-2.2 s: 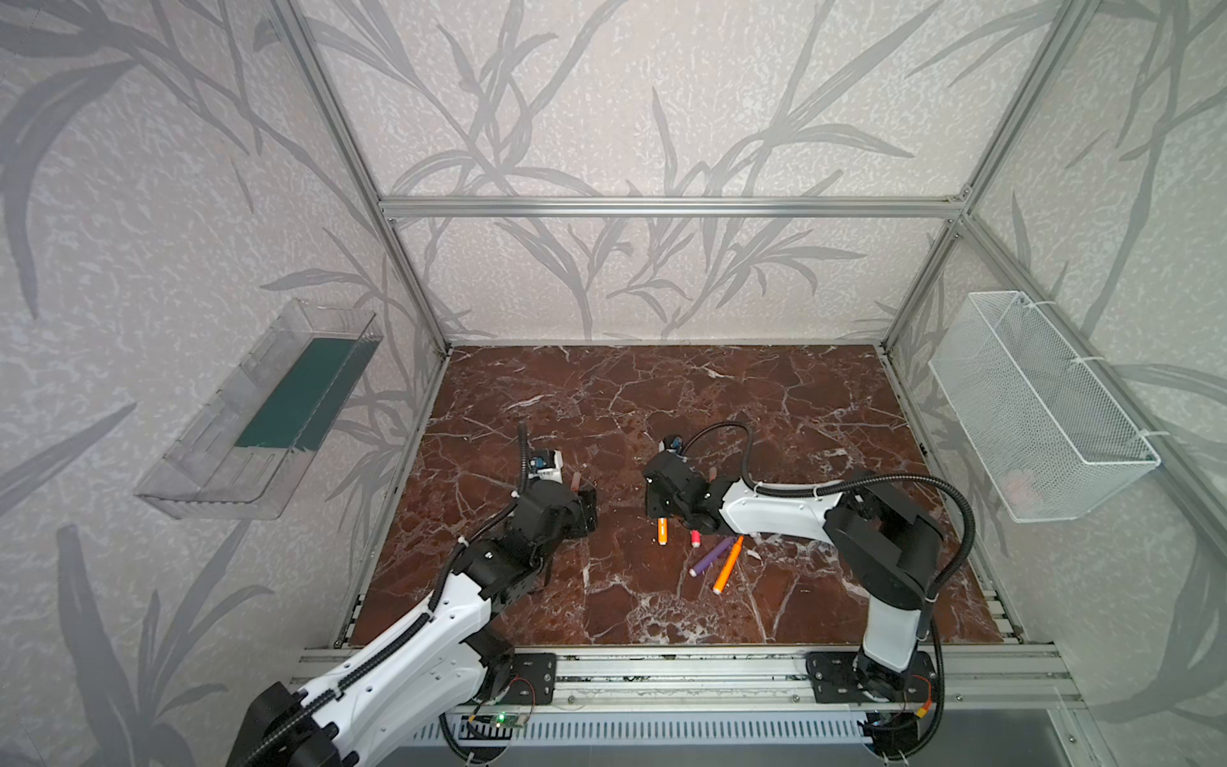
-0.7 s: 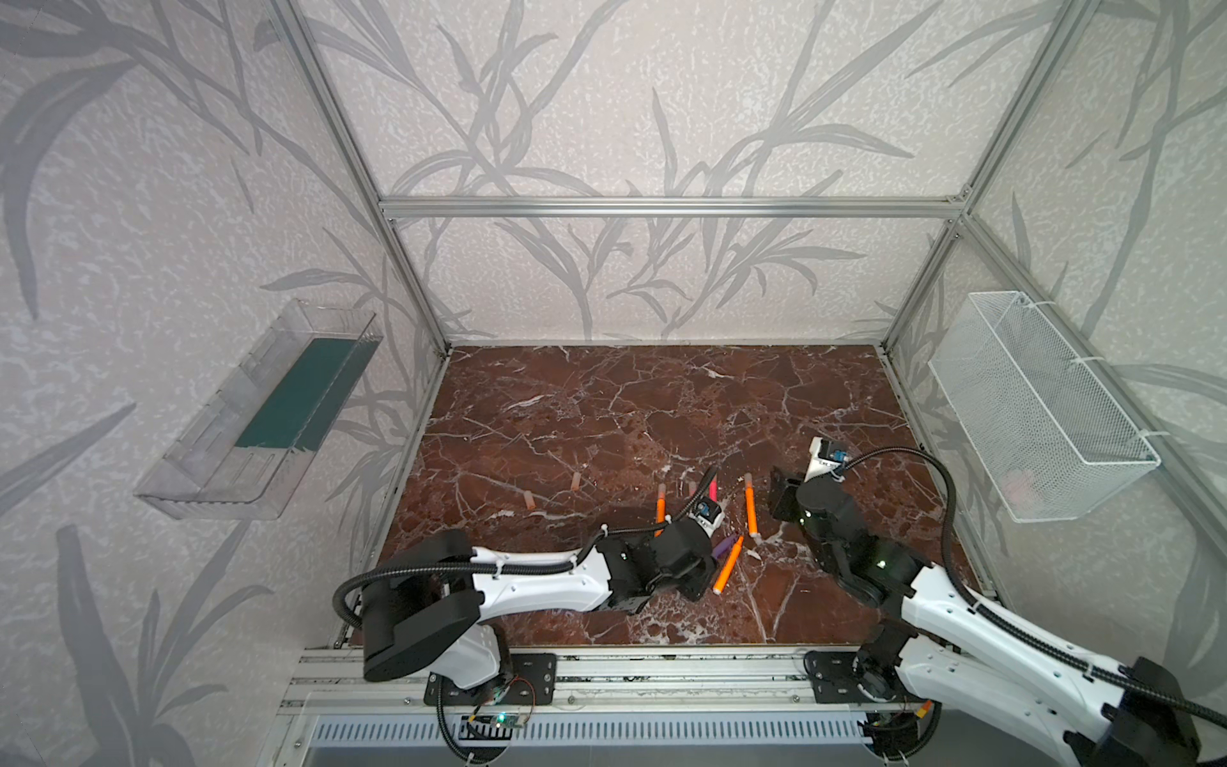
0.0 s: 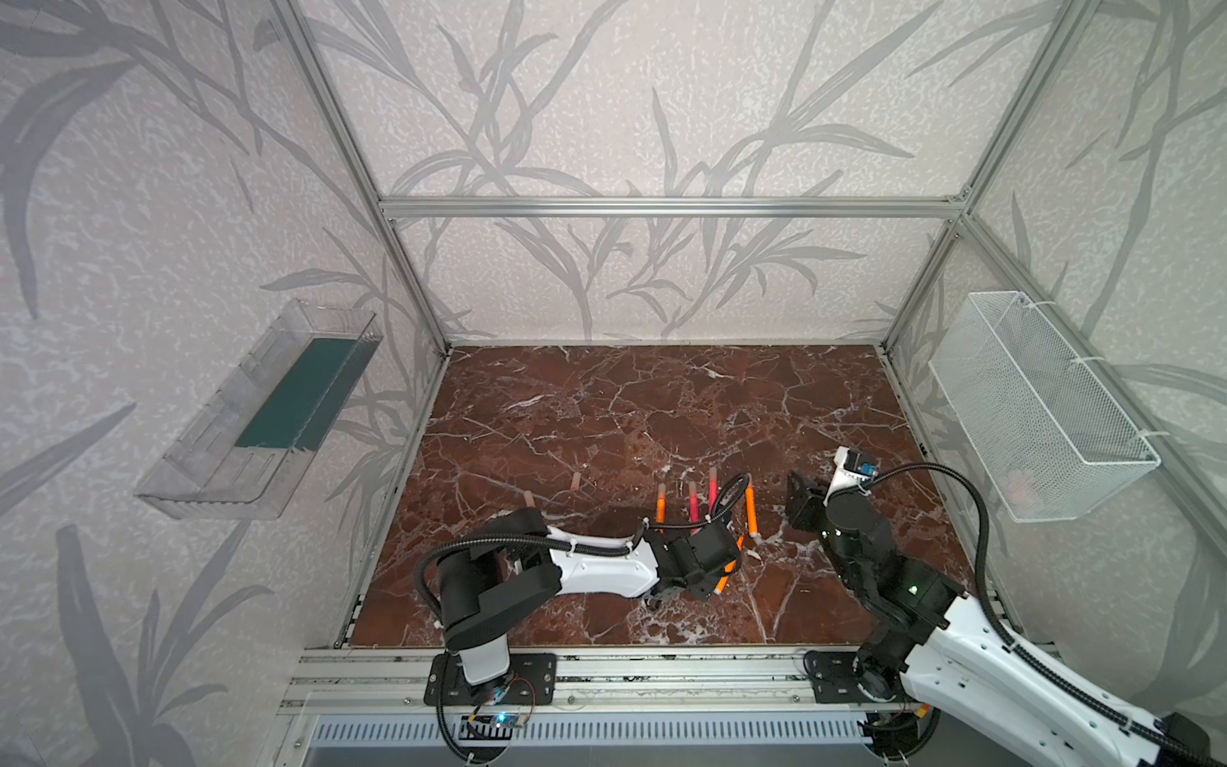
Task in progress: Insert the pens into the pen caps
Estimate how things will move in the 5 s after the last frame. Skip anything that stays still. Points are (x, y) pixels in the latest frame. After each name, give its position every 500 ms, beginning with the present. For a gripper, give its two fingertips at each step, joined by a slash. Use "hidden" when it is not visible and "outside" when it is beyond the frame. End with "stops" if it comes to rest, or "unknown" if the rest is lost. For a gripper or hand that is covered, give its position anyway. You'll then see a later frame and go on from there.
robot's left gripper: (696, 557)/(710, 568) (697, 555)/(710, 565) (697, 552)/(704, 557) (691, 517)/(696, 519) (686, 512)/(691, 515) (691, 510)/(696, 513) (689, 511)/(694, 514) (689, 513)/(693, 516) (681, 511)/(697, 520) (671, 515)/(675, 517) (594, 476)/(600, 476)
robot's right gripper: (791, 472)/(813, 478) (791, 473)/(814, 479) (790, 474)/(813, 480) (784, 478)/(805, 482) (730, 495)/(749, 497) (705, 493)/(722, 495) (692, 488)/(706, 488) (686, 483)/(689, 483) (678, 481)/(681, 482) (657, 489)/(660, 490) (682, 426)/(711, 442)

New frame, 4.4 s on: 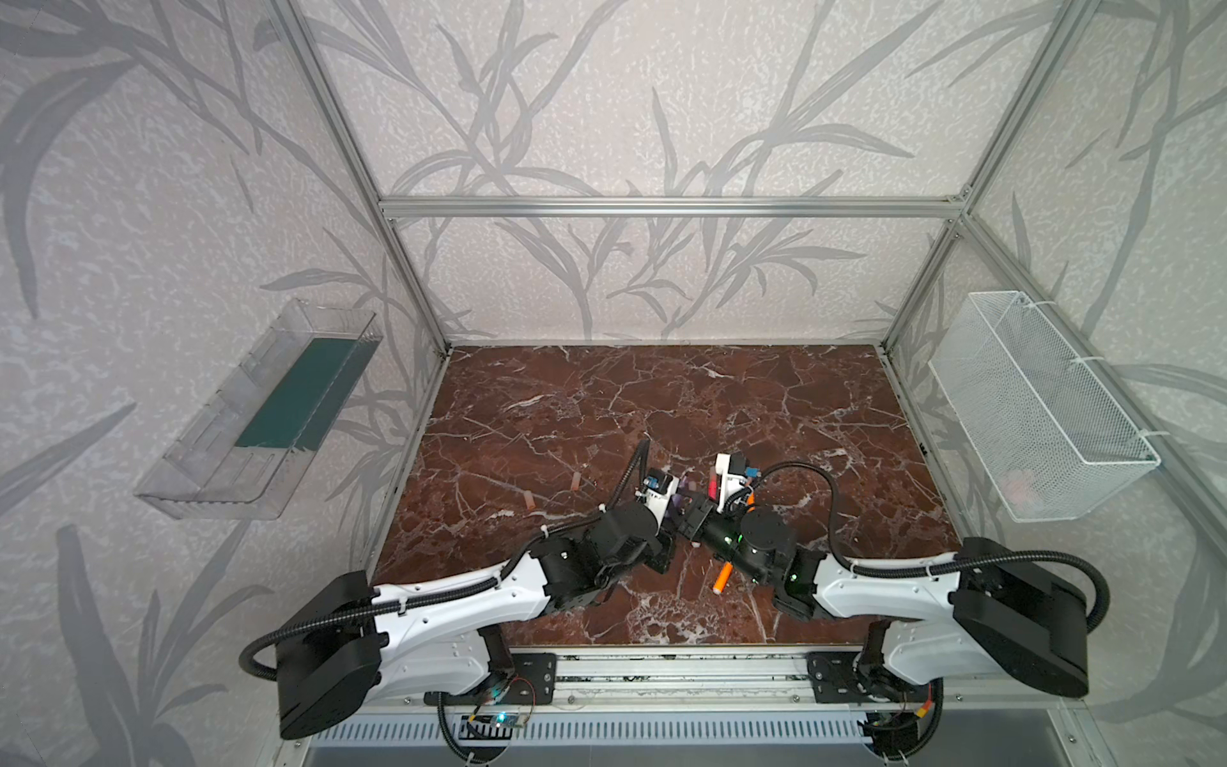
robot's left gripper: (673, 517)/(681, 521) (617, 481)/(622, 482) (529, 469)/(534, 468) (523, 460)/(528, 458) (519, 456)/(525, 454) (515, 455)/(520, 453) stops
robot's right gripper: (661, 490)/(663, 491) (671, 444)/(699, 458) (659, 398)/(694, 408) (647, 377)/(680, 385) (631, 381)/(659, 388) (573, 427)/(601, 427) (569, 472)/(593, 468) (567, 472)/(586, 467) (573, 479)/(584, 475) stops

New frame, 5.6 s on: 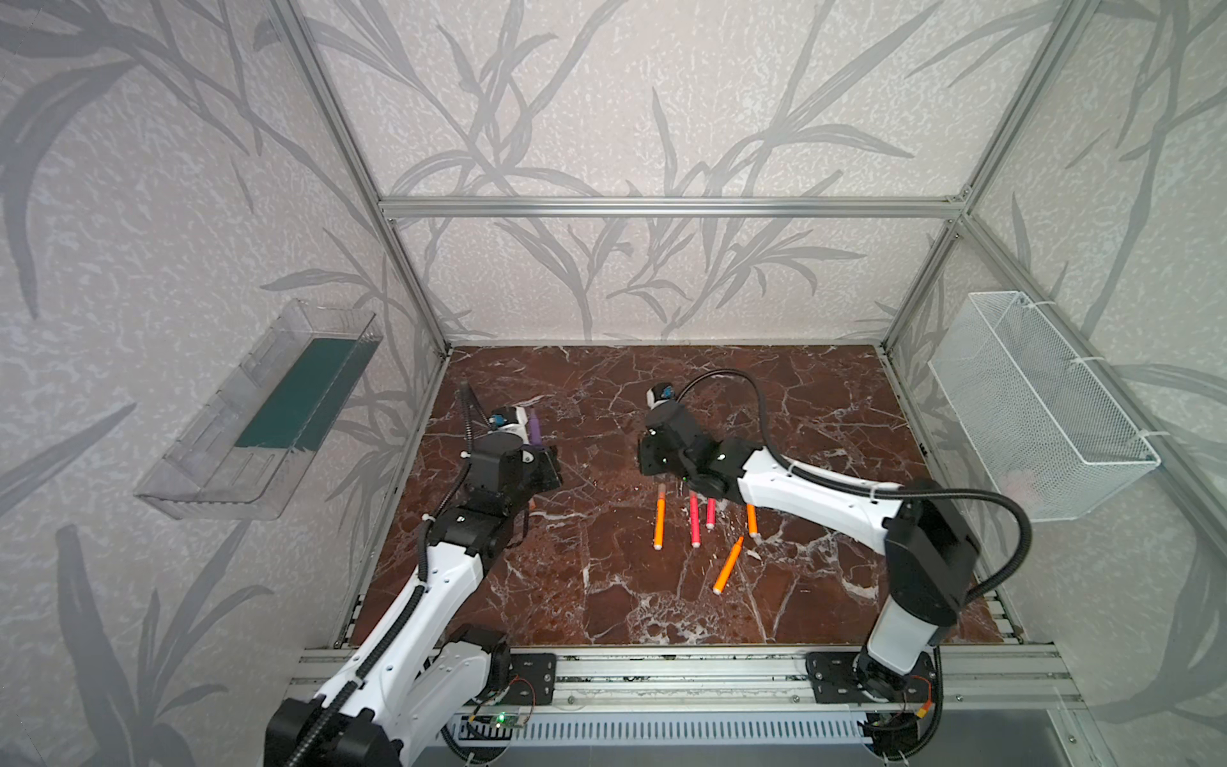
purple pen: (537, 443) (625, 483) (677, 512) (674, 507) (672, 503) stops
robot's left gripper: (549, 452)/(554, 450) (636, 489)/(641, 491) (686, 520)/(691, 523) (688, 514)/(692, 517) (683, 512)/(688, 515) (683, 513)/(687, 516) (683, 514)/(687, 516) (680, 512)/(685, 514) (679, 511)/(684, 513) (678, 510)/(683, 512) (670, 506)/(675, 508)
robot's right gripper: (642, 442)/(648, 441) (719, 440)/(723, 441) (738, 451)/(741, 452) (711, 445)/(714, 446) (693, 445)/(695, 446) (687, 449)/(689, 449) (684, 441)/(686, 442) (678, 447)/(681, 448) (684, 445)/(687, 446) (675, 453)/(677, 454) (665, 459)/(668, 459)

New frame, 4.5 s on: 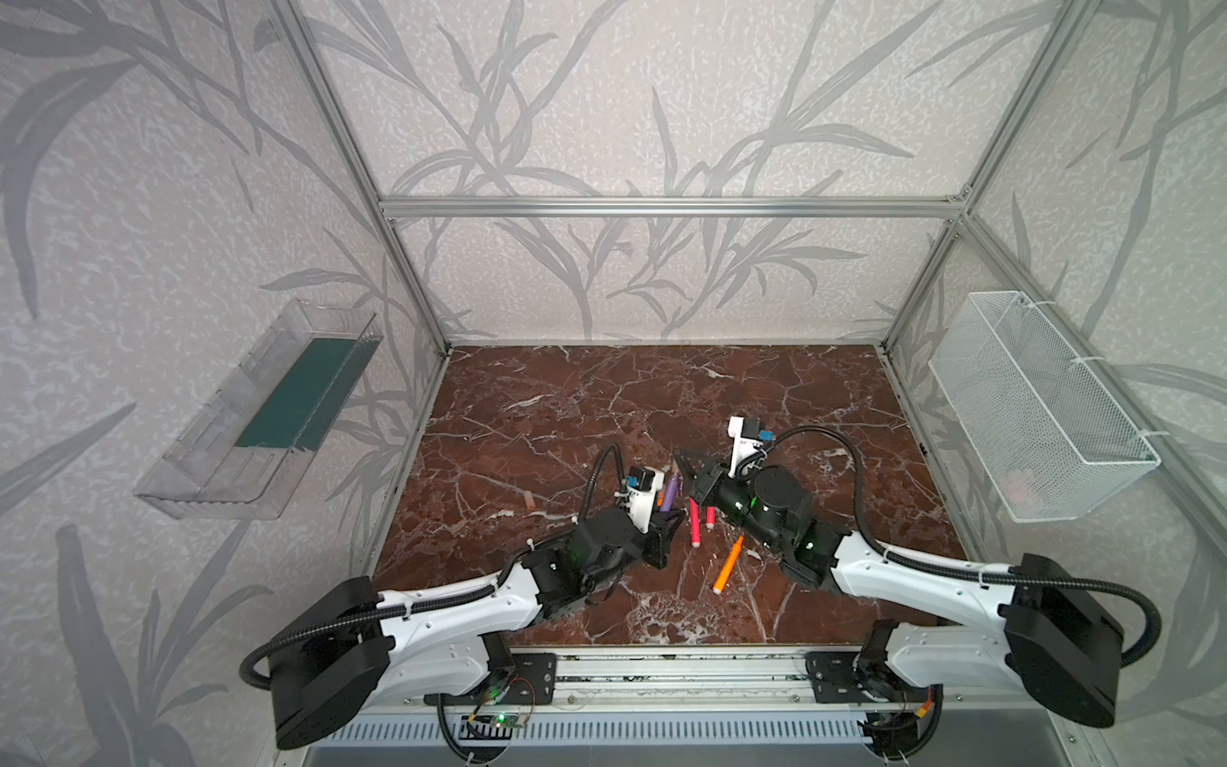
purple pen: (665, 500) (665, 503) (665, 506) (667, 510) (667, 512) (658, 499) (653, 489) (650, 489) (651, 495) (641, 483) (646, 483)
translucent pen cap: (675, 466) (679, 470) (682, 473) (684, 479) (683, 481) hidden hidden hidden (663, 462) (651, 451) (652, 453)
robot's left gripper: (678, 510)/(683, 512) (670, 506)/(675, 508) (671, 502)/(676, 505) (679, 517)/(684, 522) (681, 520)/(685, 525) (668, 502)/(672, 506) (657, 478)/(662, 482) (663, 495)/(666, 499) stops
robot's right gripper: (675, 453)/(677, 454) (665, 459)/(668, 459) (679, 462)/(693, 462) (682, 456)/(695, 456) (672, 457)/(676, 457) (659, 445)/(663, 445) (660, 430)/(664, 431) (657, 439)/(660, 440) (655, 441)/(659, 442) (632, 479)/(643, 475) (628, 468)/(632, 467)

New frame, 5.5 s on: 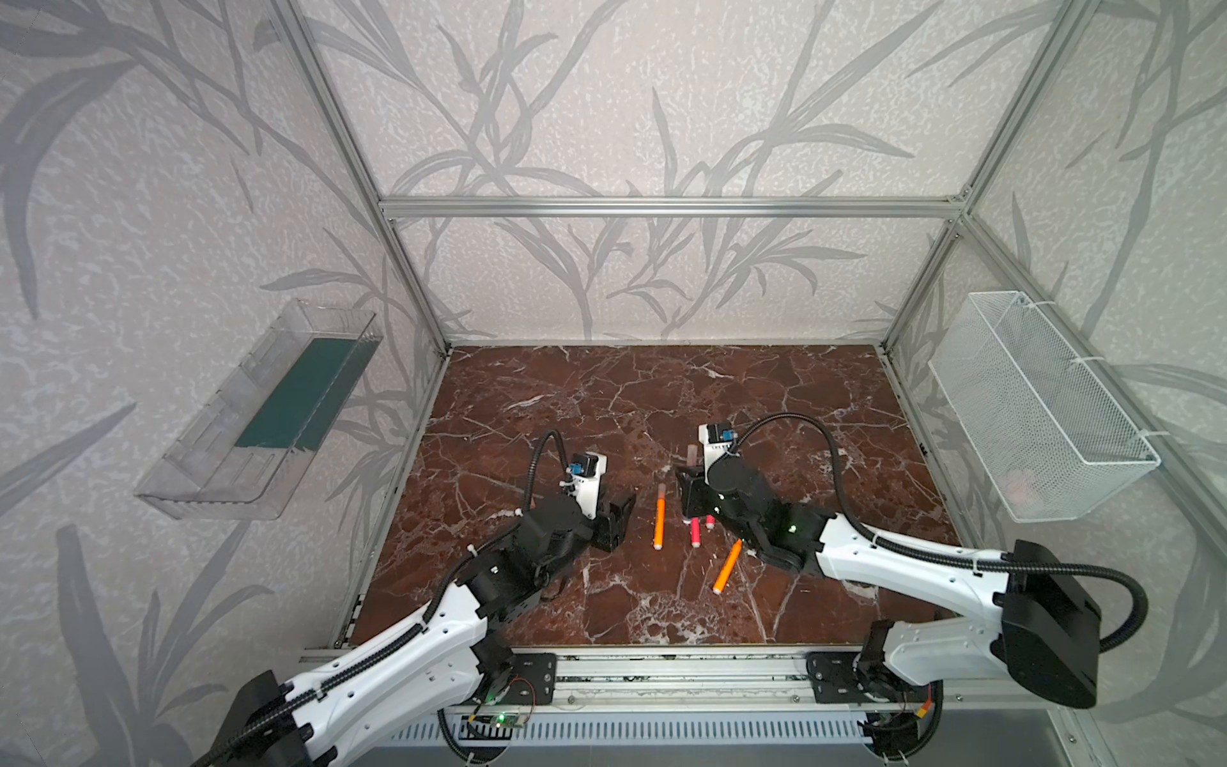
purple pen: (692, 487) (688, 529) stops
translucent pen cap: (692, 456) hidden hidden hidden (675, 506) stops
robot's left gripper: (606, 488)/(632, 496) (557, 490)/(590, 489) (552, 491)/(585, 488) (555, 492)/(588, 491) (593, 490)/(622, 494) (603, 498)/(631, 505) stops
robot's right gripper: (676, 470)/(681, 469) (678, 508)/(683, 507) (677, 516)/(684, 515) (675, 514)/(688, 512) (711, 516)/(728, 516) (741, 567)/(759, 567) (723, 580)/(744, 579) (714, 564)/(744, 565) (709, 557)/(739, 557) (726, 559)/(744, 559) (723, 556)/(742, 555)

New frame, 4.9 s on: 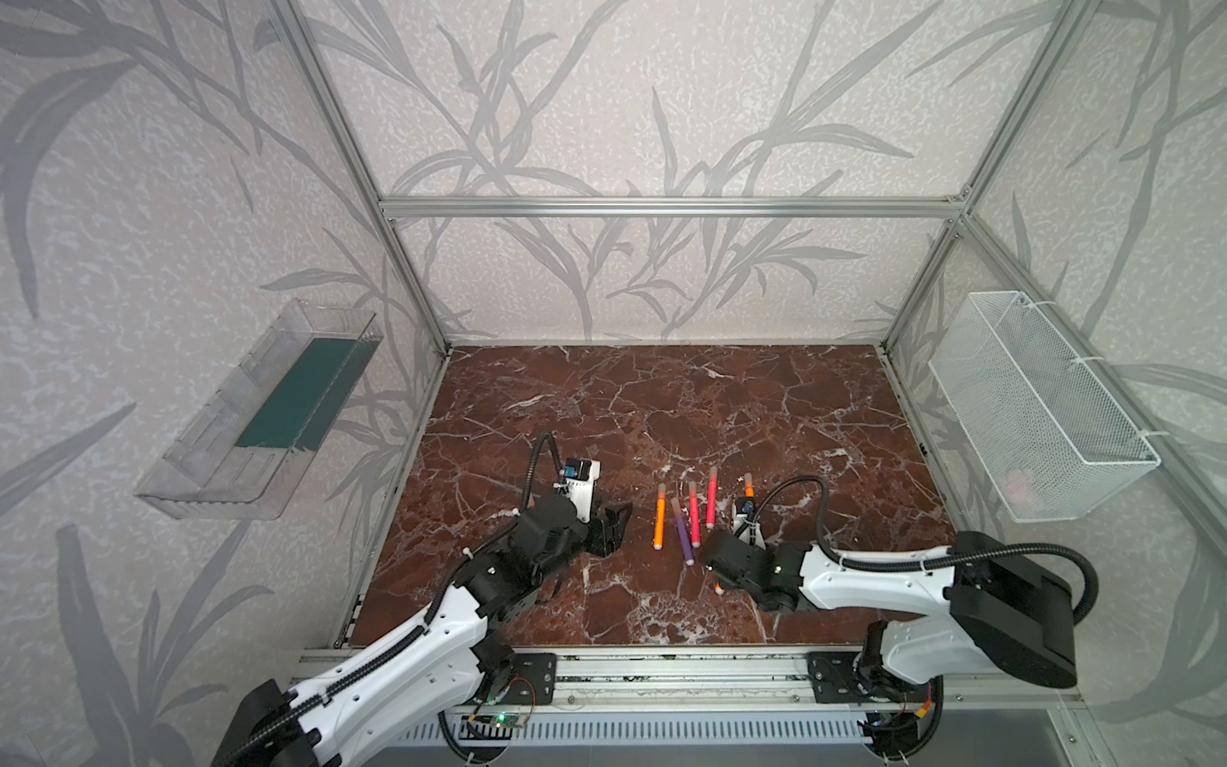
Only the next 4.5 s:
orange pen: (729, 564) (732, 564) (730, 550) (723, 537) (715, 524) (709, 515) (715, 519) (721, 525) (718, 526) (711, 523)
robot's left gripper: (602, 500)/(630, 507) (602, 501)/(630, 508) (638, 514)/(663, 525) (690, 535)/(713, 551) (707, 528)/(730, 542) (713, 530)/(718, 533) (721, 535)/(726, 538) (728, 540)/(732, 543) stops
robot's right gripper: (724, 555)/(745, 555) (724, 552)/(729, 552) (724, 537)/(730, 538) (726, 508)/(730, 509) (711, 505)/(715, 506) (707, 506)/(711, 507) (704, 500)/(724, 503) (711, 493)/(725, 496) (712, 496)/(717, 497) (694, 503)/(698, 503)

